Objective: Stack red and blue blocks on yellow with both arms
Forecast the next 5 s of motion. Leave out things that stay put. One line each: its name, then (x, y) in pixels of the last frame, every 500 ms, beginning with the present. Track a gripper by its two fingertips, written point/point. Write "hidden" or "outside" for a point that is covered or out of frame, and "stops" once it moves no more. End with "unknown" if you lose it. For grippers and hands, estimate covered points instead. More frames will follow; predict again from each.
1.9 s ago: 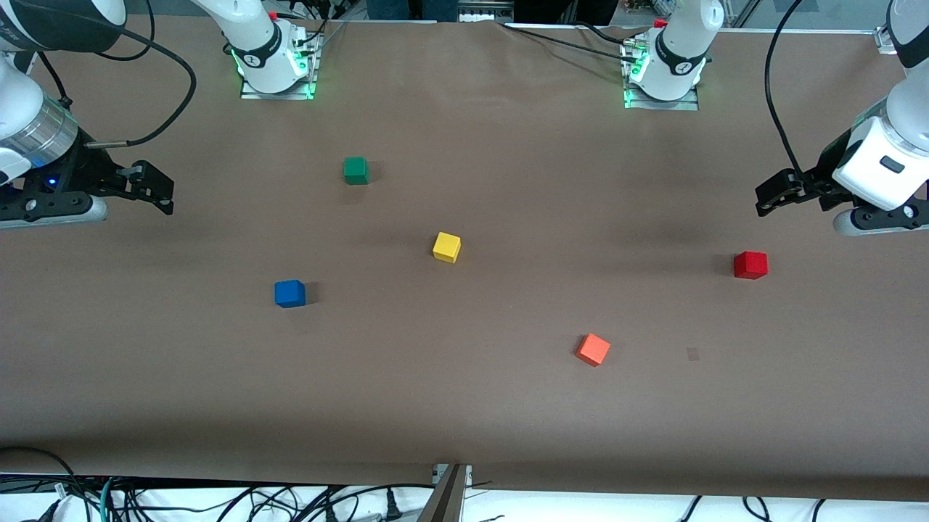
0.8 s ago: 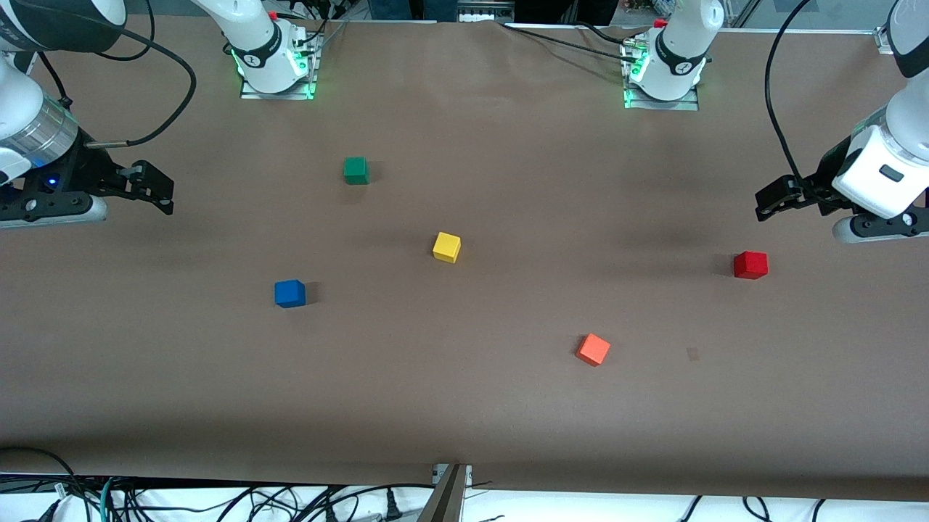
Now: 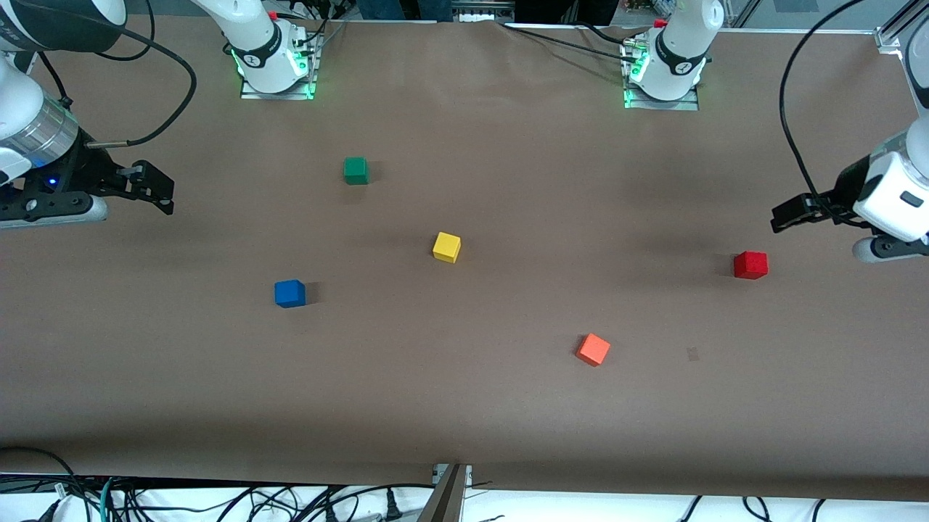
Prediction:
red block: (750, 265) (750, 265) (750, 265) (750, 265) (750, 265) (750, 265) (750, 265) (750, 265) (750, 266) (750, 270) (698, 285)
robot's left gripper: (774, 226)/(829, 218) (794, 255)/(845, 250) (788, 274)/(837, 269) (769, 293)/(811, 291) (752, 281)/(791, 283) (745, 272)/(782, 274) (738, 266)/(774, 267) (736, 263)/(770, 265) (739, 262)/(760, 263) (739, 266)/(761, 269) (705, 286)/(729, 288)
robot's right gripper: (108, 215)/(168, 210) (108, 215)/(168, 210) (108, 215)/(168, 210) (108, 215)/(168, 210) (108, 215)/(168, 210) (108, 215)/(168, 210) (108, 215)/(168, 210) (109, 215)/(170, 210) (156, 239)/(211, 232) (209, 258)/(258, 248) (219, 276)/(263, 271)

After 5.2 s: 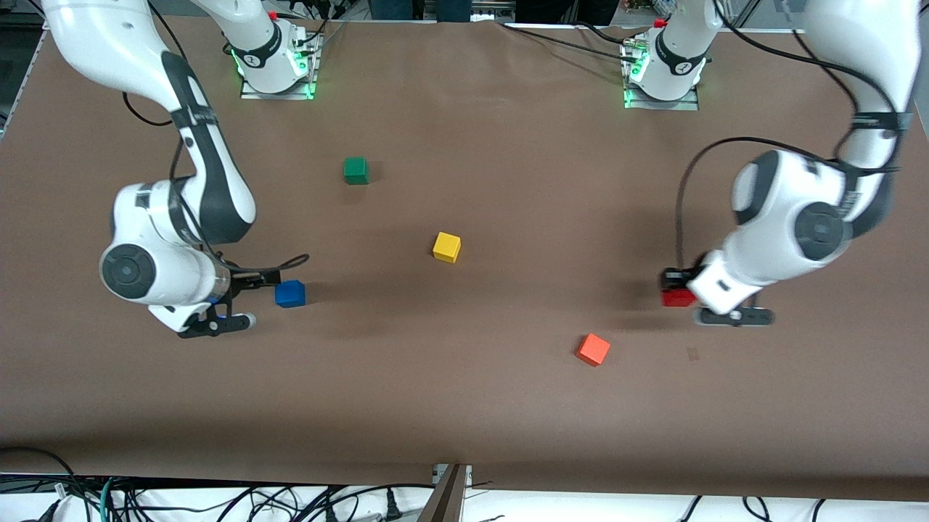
red block: (678, 291) (552, 272) hidden (467, 236) (454, 232) (450, 233) stops
blue block: (290, 293) (290, 293) (293, 293) (294, 293) (290, 290) (275, 269) (275, 252) (303, 243) (341, 231) (398, 212) (428, 211)
robot's left gripper: (664, 287)/(689, 288) (541, 268)/(566, 265) (473, 246)/(496, 246) (448, 230)/(471, 232) (438, 229)/(460, 231) (434, 229)/(456, 232) (425, 232)/(461, 236) (455, 263)/(497, 261) (552, 321)/(597, 310) (682, 356)/(722, 332) (752, 309)/(805, 296)
robot's right gripper: (231, 287)/(272, 281) (277, 297)/(313, 293) (280, 300)/(309, 294) (284, 300)/(306, 296) (280, 301)/(303, 296) (263, 280)/(288, 274) (251, 266)/(278, 259) (276, 258)/(303, 253) (324, 239)/(351, 239) (386, 215)/(414, 218) (412, 220)/(438, 224)

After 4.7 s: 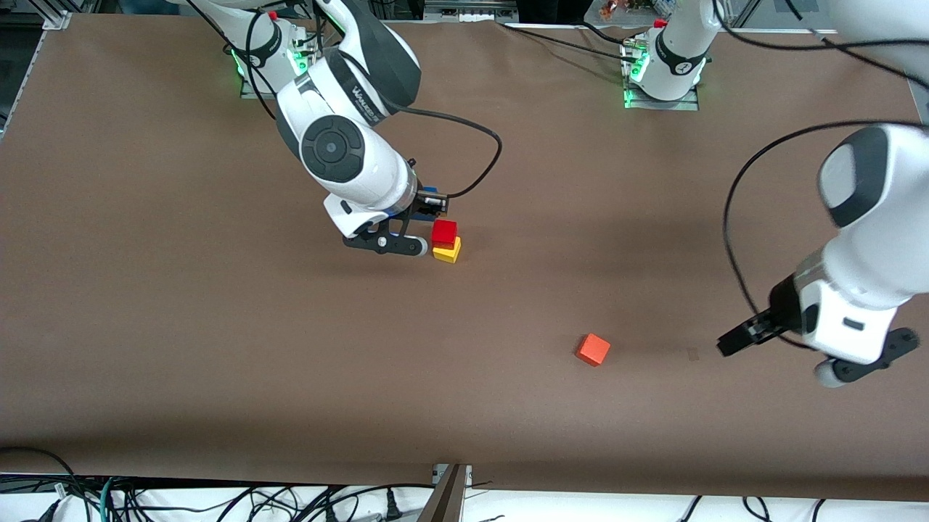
blue block: (424, 203) (433, 217) (440, 229) (440, 232) (440, 232) (442, 229) stops
robot's left gripper: (724, 347)/(768, 326) (766, 269)/(825, 260) (774, 216)/(832, 210) (782, 214)/(837, 207) stops
robot's right gripper: (407, 208)/(434, 212) (416, 225)/(441, 229) (428, 239)/(453, 243) (427, 245)/(451, 250) (424, 239)/(447, 244) (427, 234)/(450, 240) (430, 230)/(454, 236) (423, 229)/(457, 237) (401, 238)/(441, 250) (354, 233)/(396, 248) (263, 195)/(313, 204)

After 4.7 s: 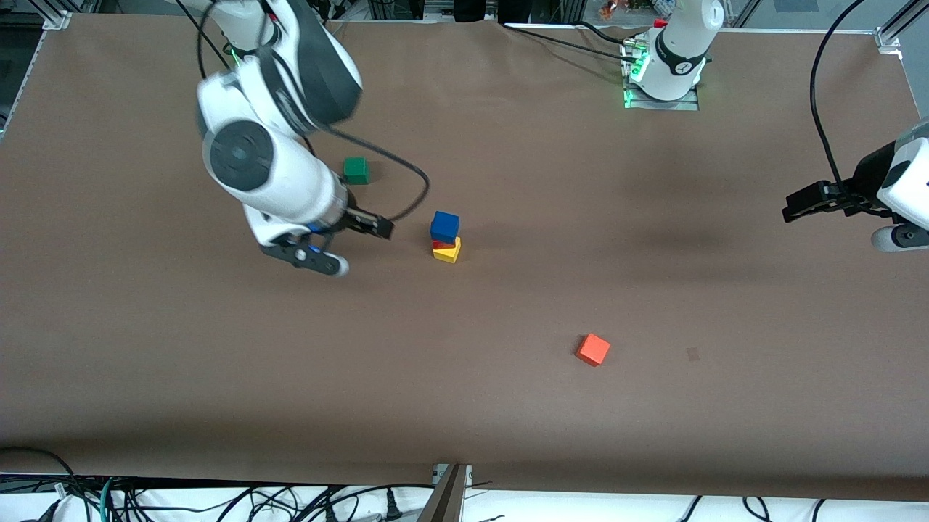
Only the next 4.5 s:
robot's right gripper: (336, 218)/(381, 232) (228, 189)/(279, 197) (182, 171)/(233, 173) (140, 180)/(192, 177) (127, 178)/(181, 174) (111, 179)/(167, 177) (115, 193)/(170, 191) (104, 193)/(160, 192) (96, 193)/(152, 193) (89, 193)/(146, 193)

